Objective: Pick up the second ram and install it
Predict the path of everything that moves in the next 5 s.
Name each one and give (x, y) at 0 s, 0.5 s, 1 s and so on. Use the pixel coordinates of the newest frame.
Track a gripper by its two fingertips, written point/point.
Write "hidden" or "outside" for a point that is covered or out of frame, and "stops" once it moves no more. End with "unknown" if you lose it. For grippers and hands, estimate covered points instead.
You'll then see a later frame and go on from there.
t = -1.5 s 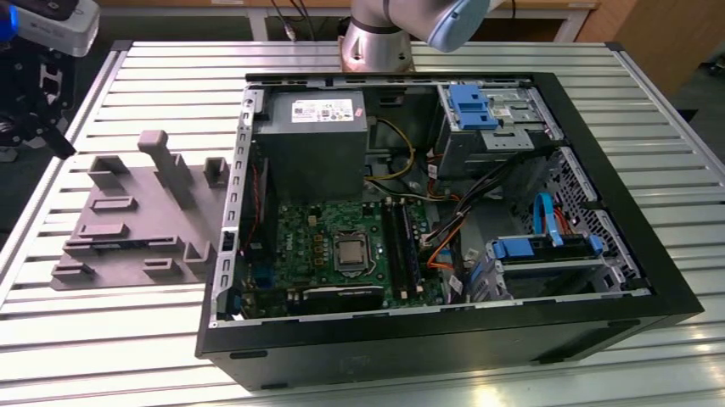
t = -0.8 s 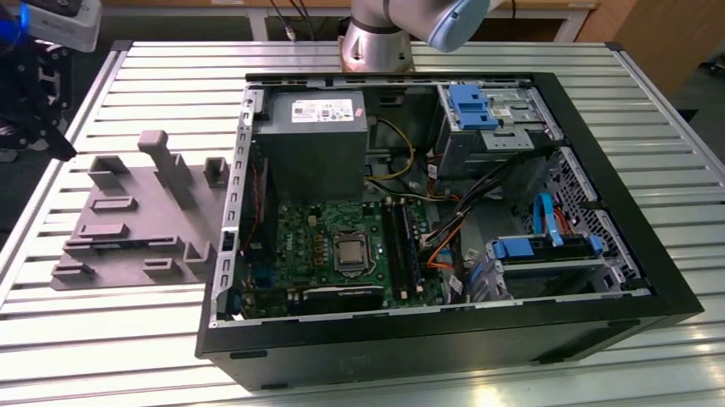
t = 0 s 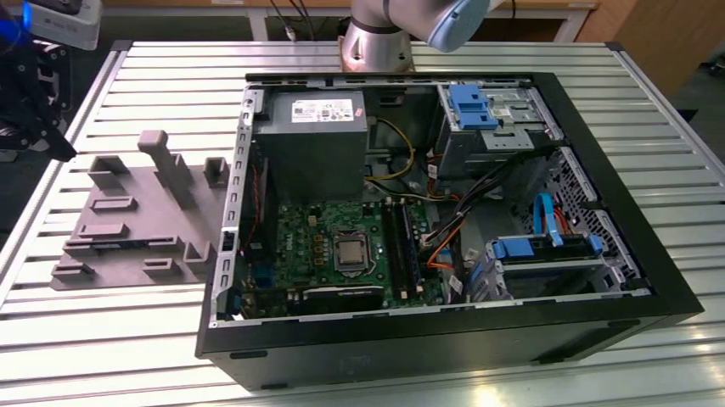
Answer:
gripper: (69, 163)/(69, 163) (69, 163)/(69, 163) (69, 163)/(69, 163) (69, 164)/(68, 164) (68, 165)/(68, 165) (68, 165)/(68, 165) (71, 163)/(68, 169) (75, 168)/(72, 173) (82, 171)/(75, 182) (86, 177)/(79, 189) (90, 182)/(81, 198)

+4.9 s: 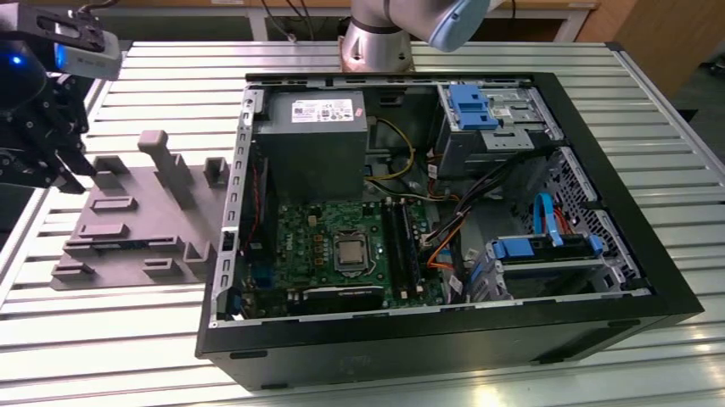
gripper: (90, 180)/(80, 197) (92, 187)/(83, 204) (92, 192)/(83, 209) (94, 197)/(85, 214) (97, 200)/(88, 216) (99, 203)/(91, 219) (99, 207)/(91, 224) (101, 212)/(94, 228) (105, 215)/(97, 232) stops

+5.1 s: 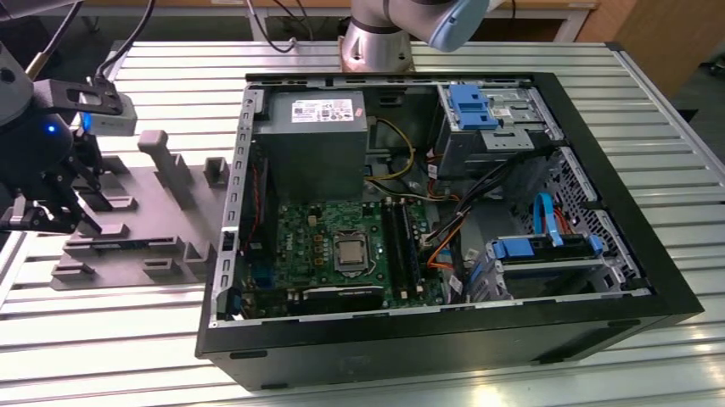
gripper: (107, 214)/(98, 236) (107, 215)/(97, 237) (108, 217)/(99, 238) (110, 219)/(101, 240) (110, 219)/(101, 241) (110, 220)/(101, 241) (109, 220)/(101, 241) (112, 223)/(103, 244) (115, 227)/(107, 247) (118, 230)/(110, 251) (119, 232)/(112, 253)

